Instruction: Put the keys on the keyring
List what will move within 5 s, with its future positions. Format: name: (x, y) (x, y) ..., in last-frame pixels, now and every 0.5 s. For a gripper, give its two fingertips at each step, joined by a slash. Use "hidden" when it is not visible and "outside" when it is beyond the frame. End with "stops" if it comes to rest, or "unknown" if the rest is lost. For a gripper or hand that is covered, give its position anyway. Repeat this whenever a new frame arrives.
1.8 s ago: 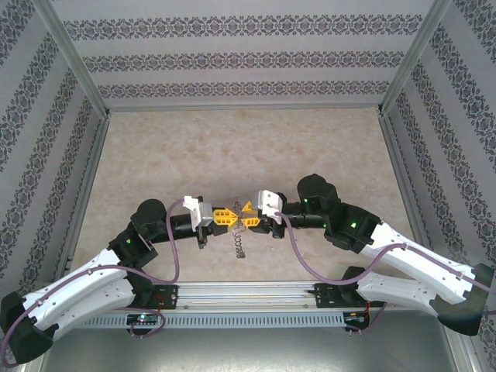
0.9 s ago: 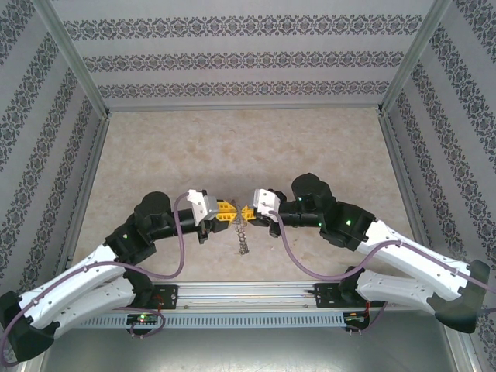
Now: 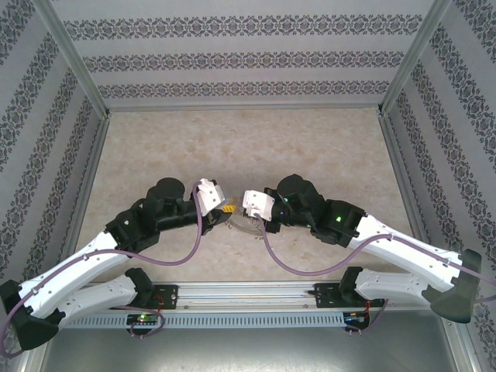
metal ring plate with keyrings: (245, 217) (246, 222) (248, 219) (250, 217) (251, 217) (248, 217) (246, 218) (242, 218) (243, 224) stops
robot's left gripper: (233, 202)/(235, 208) (238, 204)/(241, 209) (240, 206)/(242, 211) (241, 208)/(243, 212) (243, 208)/(244, 210) (244, 206)/(245, 208) (243, 205)/(244, 207) (243, 205)/(245, 208) (240, 210)/(241, 215) (242, 214)/(244, 219) (238, 212)/(240, 221)

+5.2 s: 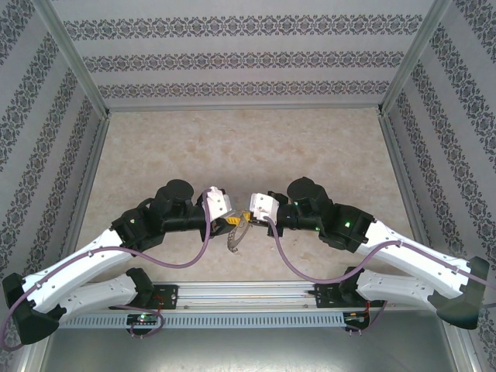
robot's left gripper: (237, 211)/(240, 220) (237, 208)/(240, 218) (240, 212)/(241, 216) (240, 215)/(240, 216) (239, 213)/(240, 213) stops
robot's right gripper: (245, 215)/(245, 214) (244, 216)/(244, 215) (244, 217)/(244, 216) (244, 217)/(244, 216) (244, 215)/(244, 215) (245, 214)/(245, 214) (246, 214)/(246, 213) (248, 220)/(250, 213) (251, 218)/(254, 207) (244, 222)/(246, 212) (241, 219)/(242, 213)

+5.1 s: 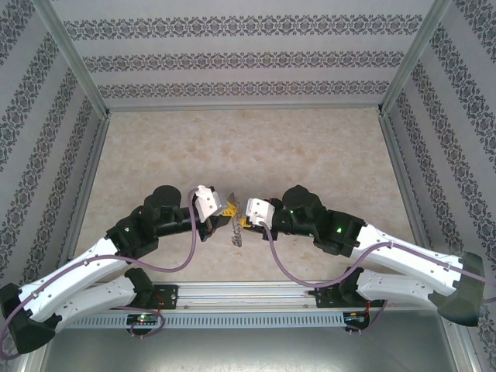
metal ring plate with keyrings: (236, 219) (236, 223) (240, 230) (235, 231) (231, 232) (234, 231) (236, 230) (236, 230) (243, 229) (243, 233) (239, 233)
robot's left gripper: (236, 210)/(236, 211) (234, 210)/(235, 211) (235, 214)/(235, 215) (235, 218)/(235, 219) (235, 218)/(235, 218) (237, 215)/(238, 220) (239, 218)/(240, 222) stops
robot's right gripper: (241, 220)/(242, 213) (241, 219)/(242, 212) (248, 217)/(251, 207) (240, 224)/(241, 214) (239, 221)/(239, 221) (242, 221)/(242, 220) (244, 224)/(244, 223) (243, 223)/(244, 220) (245, 219)/(245, 218) (243, 219)/(243, 215) (249, 220)/(251, 208)

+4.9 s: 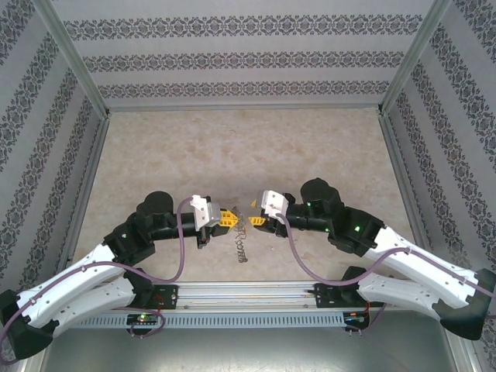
metal ring plate with keyrings: (239, 233) (239, 234) (239, 233) (242, 229) (242, 231) (241, 233) (235, 232) (234, 239) (231, 238) (240, 234) (240, 235)
robot's right gripper: (249, 218)/(252, 207) (242, 224)/(243, 214) (243, 221)/(243, 220) (243, 222)/(243, 221) (244, 221)/(244, 220) (244, 222)/(244, 222) (242, 223)/(243, 219) (242, 223)/(242, 223) (239, 225)/(239, 222) (245, 226)/(246, 216) (242, 226)/(242, 217)

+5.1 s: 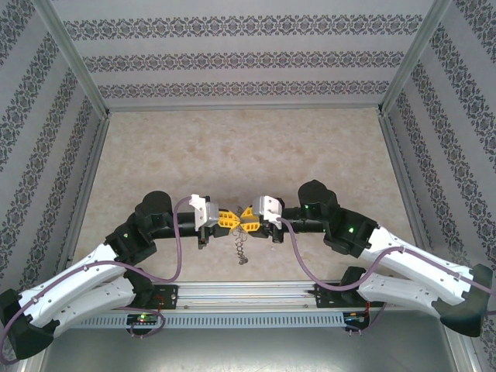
key with yellow tag: hidden hidden hidden (238, 214) (239, 216) (242, 229) (243, 229) (240, 232) (241, 232) (242, 231) hidden

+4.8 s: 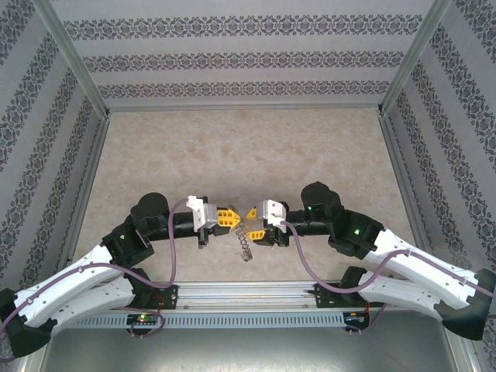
metal ring plate with keyrings: (241, 233) (237, 236) (239, 235) (241, 233) (243, 236) (237, 236) (247, 205) (238, 174) (229, 172) (228, 183) (229, 195)
robot's left gripper: (240, 220)/(240, 220) (239, 220)/(239, 220) (239, 220)/(239, 220) (239, 220)/(239, 221) (238, 220)/(238, 221) (237, 219)/(237, 219) (231, 203)/(237, 217) (222, 200)/(232, 212) (213, 197)/(226, 210) (212, 196)/(225, 209) (208, 193)/(221, 205)
robot's right gripper: (246, 234)/(247, 220) (241, 229)/(241, 222) (242, 224)/(242, 223) (238, 222)/(238, 222) (239, 220)/(239, 220) (244, 219)/(244, 218) (252, 197)/(252, 197) (240, 163)/(240, 163) (228, 159)/(228, 159) (234, 185)/(234, 185) (241, 215)/(242, 215)

